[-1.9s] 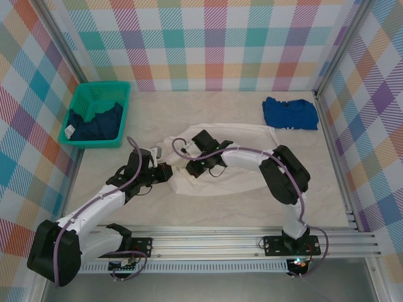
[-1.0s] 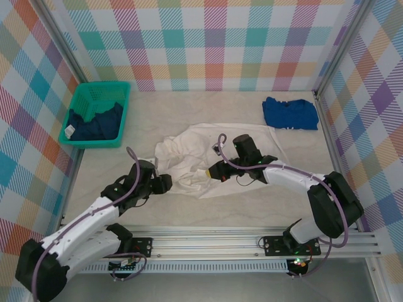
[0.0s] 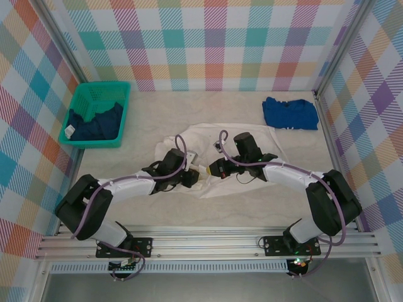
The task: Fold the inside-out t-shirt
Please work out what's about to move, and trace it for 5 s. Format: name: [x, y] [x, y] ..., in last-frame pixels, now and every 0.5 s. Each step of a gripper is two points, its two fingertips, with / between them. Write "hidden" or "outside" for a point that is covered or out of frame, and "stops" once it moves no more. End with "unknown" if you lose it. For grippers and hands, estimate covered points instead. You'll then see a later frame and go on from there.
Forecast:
robot's left gripper: [194, 174]/[197, 175] [197, 168]/[197, 168] [192, 171]/[192, 171] [191, 171]/[191, 171] [178, 164]/[178, 164] [166, 161]/[173, 161] [180, 181]/[190, 184] [193, 172]/[193, 172] [191, 169]/[191, 169] [173, 178]/[175, 177] [174, 190]/[183, 187]
robot's right gripper: [208, 170]/[208, 170] [214, 167]/[214, 167] [218, 160]/[222, 158] [203, 183]/[210, 179] [211, 175]/[211, 175] [206, 170]/[206, 170] [204, 167]/[204, 167] [210, 168]/[210, 168] [220, 162]/[220, 162] [209, 170]/[209, 170] [206, 173]/[206, 173]

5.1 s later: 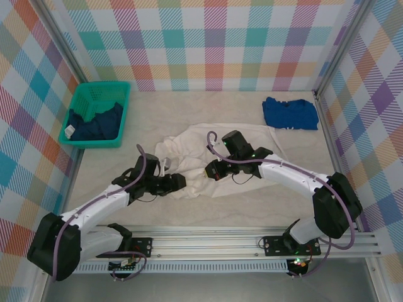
robot's left gripper: [177, 187]/[186, 183] [185, 175]/[191, 172] [187, 174]/[190, 172] [187, 170]/[187, 170] [176, 178]/[176, 178] [176, 186]/[176, 186] [192, 198]/[194, 200] [197, 193]/[203, 196] [157, 165]/[169, 162] [156, 141]/[168, 135] [165, 145]/[172, 143]
robot's right gripper: [206, 173]/[206, 172] [207, 173]/[207, 173] [207, 172]/[207, 172] [208, 172]/[208, 172] [222, 170]/[222, 170] [226, 172]/[226, 172] [232, 176]/[232, 176] [232, 178]/[232, 178] [225, 198]/[231, 195] [215, 135]/[228, 134] [203, 132]/[216, 128]

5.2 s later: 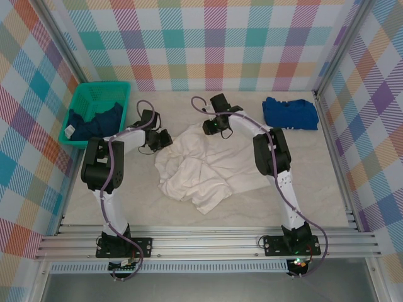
white t-shirt: [219, 162] [221, 161] [223, 164] [225, 166] [226, 166] [226, 166] stops
robot's left gripper: [169, 144]/[170, 143] [172, 109]/[172, 109] [188, 181]/[192, 182] [192, 180]/[201, 182] [198, 190]/[207, 195] [200, 185]/[200, 185] [212, 189]/[218, 194] [215, 185]/[217, 186] [200, 183]/[200, 184] [198, 186]/[203, 190] [214, 177]/[214, 177]
robot's right gripper: [207, 130]/[211, 128] [221, 114]/[221, 114] [243, 179]/[251, 177] [219, 175]/[228, 173] [220, 175]/[221, 175] [228, 169]/[228, 169] [226, 172]/[226, 172] [228, 171]/[228, 171] [231, 174]/[231, 174] [226, 175]/[226, 175] [231, 176]/[231, 176]

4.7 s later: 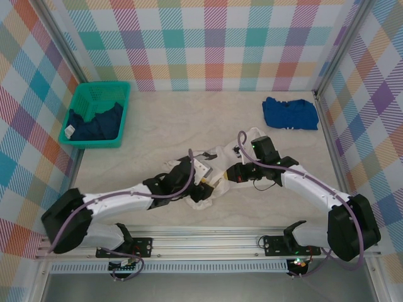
robot's left gripper: [204, 181]/[211, 187] [216, 179]/[216, 179] [214, 182]/[214, 182] [214, 183]/[214, 183] [210, 178]/[210, 178] [200, 175]/[200, 175] [189, 173]/[197, 175] [207, 192]/[212, 196] [214, 204]/[218, 209] [212, 187]/[220, 192] [216, 191]/[221, 194]
robot's right gripper: [225, 176]/[225, 176] [236, 174]/[238, 174] [228, 185]/[235, 181] [219, 185]/[227, 177] [223, 179]/[223, 179] [224, 174]/[224, 173] [223, 170]/[223, 170] [232, 180]/[233, 180] [240, 190]/[249, 189] [236, 191]/[244, 189] [240, 188]/[241, 188]

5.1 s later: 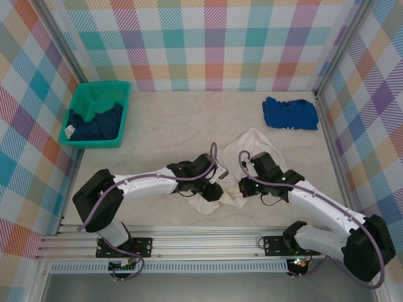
robot's left gripper: [218, 193]/[220, 195] [207, 186]/[207, 186] [195, 193]/[195, 193] [204, 200]/[205, 200] [223, 177]/[228, 182] [227, 178]/[227, 178] [219, 171]/[219, 171] [218, 173]/[218, 173] [217, 175]/[217, 175] [206, 170]/[209, 171] [213, 184]/[219, 188]
robot's right gripper: [240, 187]/[241, 187] [242, 172]/[242, 172] [244, 166]/[244, 166] [238, 168]/[238, 168] [234, 169]/[234, 169] [242, 174]/[242, 174] [234, 180]/[242, 177] [228, 181]/[237, 177] [223, 179]/[227, 177] [225, 173]/[225, 173] [223, 165]/[223, 165]

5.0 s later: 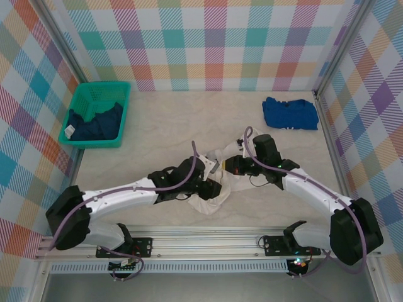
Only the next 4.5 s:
robot's left gripper: [213, 184]/[219, 187] [208, 183]/[208, 184] [180, 174]/[184, 175] [188, 174]/[193, 174] [191, 175]/[199, 175] [195, 174]/[198, 175] [196, 166]/[196, 166] [192, 180]/[192, 180] [187, 190]/[189, 191] [200, 193]/[206, 197]
robot's right gripper: [223, 165]/[223, 165] [229, 167]/[229, 167] [215, 171]/[215, 171] [208, 167]/[208, 167] [208, 166]/[208, 166] [209, 165]/[209, 165] [210, 164]/[210, 164] [217, 164]/[217, 164] [216, 170]/[216, 170] [214, 170]/[214, 170]

